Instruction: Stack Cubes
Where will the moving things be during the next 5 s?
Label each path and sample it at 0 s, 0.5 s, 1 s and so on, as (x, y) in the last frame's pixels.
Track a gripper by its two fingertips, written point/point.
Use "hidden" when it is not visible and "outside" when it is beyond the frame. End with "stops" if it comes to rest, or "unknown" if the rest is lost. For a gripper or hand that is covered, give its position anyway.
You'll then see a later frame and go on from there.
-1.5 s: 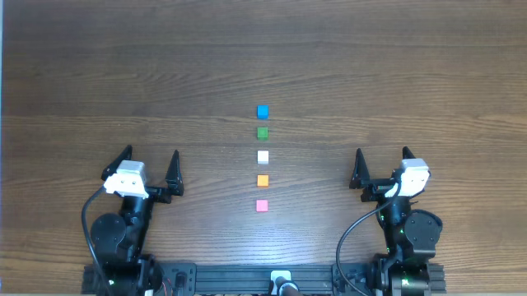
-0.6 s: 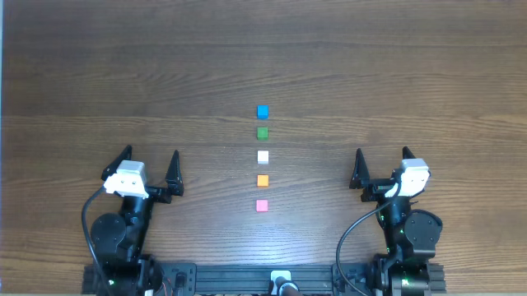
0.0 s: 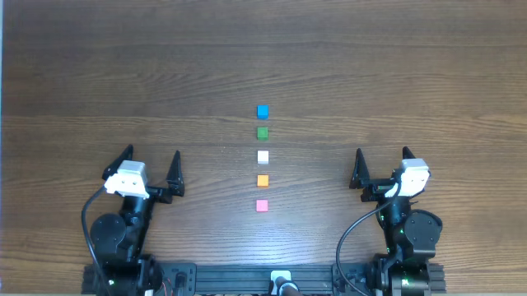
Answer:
left gripper: (131, 145)/(178, 150) (164, 156)/(213, 166) (197, 168)/(248, 181) (231, 179)/(282, 196) (228, 199)/(282, 205) (228, 210)/(281, 212) (229, 211)/(277, 212) (234, 210)/(275, 211) (246, 208)/(278, 209) (255, 204)/(269, 204) (256, 190)/(271, 190)

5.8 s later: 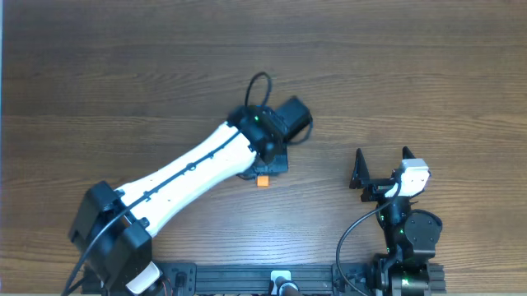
left gripper: (258, 167)/(273, 167) (258, 162)/(273, 162) (259, 158)/(274, 158) (259, 153)/(274, 153) (258, 152)/(273, 152) (258, 153)/(273, 153) (258, 154)/(273, 154) (257, 155)/(272, 155) (252, 156)/(275, 156) (250, 165)/(277, 165) (250, 176)/(279, 177)

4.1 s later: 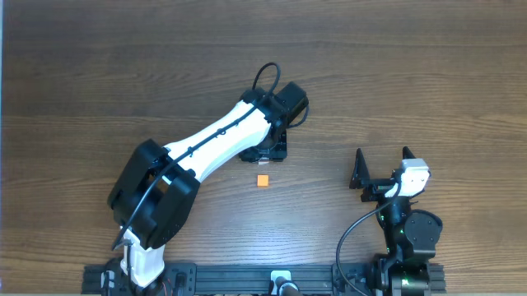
left gripper: (250, 156)/(276, 156) (250, 167)/(277, 168) (250, 178)/(279, 179) (250, 183)/(280, 184) (251, 183)/(277, 183) (253, 182)/(274, 182) (256, 181)/(271, 181) (254, 171)/(269, 171) (252, 157)/(267, 157) (253, 151)/(268, 151) (254, 150)/(269, 150)

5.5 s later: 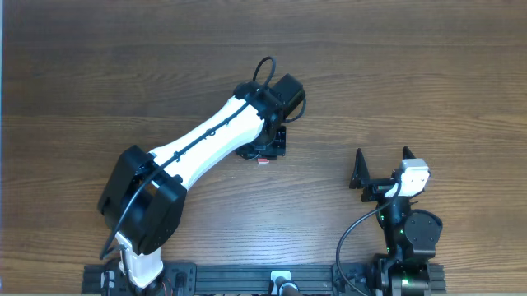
left gripper: (254, 150)/(269, 150) (255, 150)/(270, 150) (255, 151)/(270, 151) (255, 151)/(271, 151) (249, 141)/(275, 141) (239, 131)/(279, 131) (193, 137)/(246, 138) (110, 160)/(169, 158) (66, 171)/(130, 169) (71, 164)/(135, 169) (96, 149)/(154, 158)

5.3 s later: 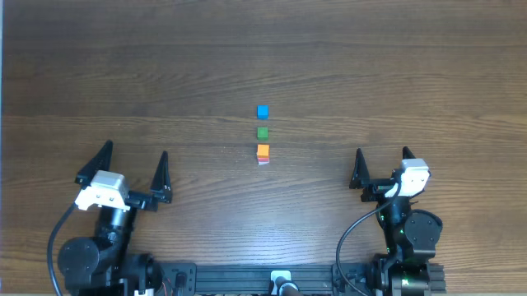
left gripper: (110, 141)/(166, 151) (120, 139)/(172, 149) (130, 140)/(178, 150) (135, 144)/(181, 153) stops
right gripper: (359, 148)/(405, 146) (359, 148)/(405, 146) (359, 148)/(405, 146) (359, 148)/(405, 146) (359, 148)/(405, 146) (358, 148)/(407, 143) (364, 123)/(419, 111) (324, 112)/(380, 100) (249, 123)/(303, 113) (242, 132)/(294, 125) (244, 136)/(290, 132)

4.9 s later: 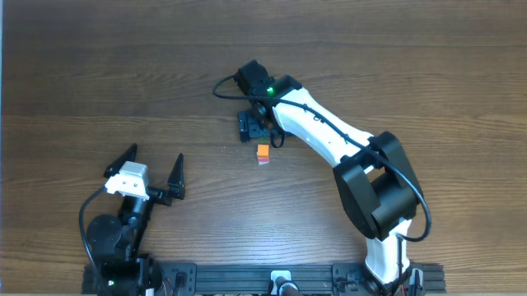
right gripper: (244, 136)/(291, 132) (244, 136)/(287, 134) (245, 136)/(281, 134) (248, 136)/(279, 135) (250, 136)/(279, 136) (251, 134)/(277, 133) (251, 134)/(275, 132) (251, 134)/(275, 132) (252, 134)/(273, 133) stops

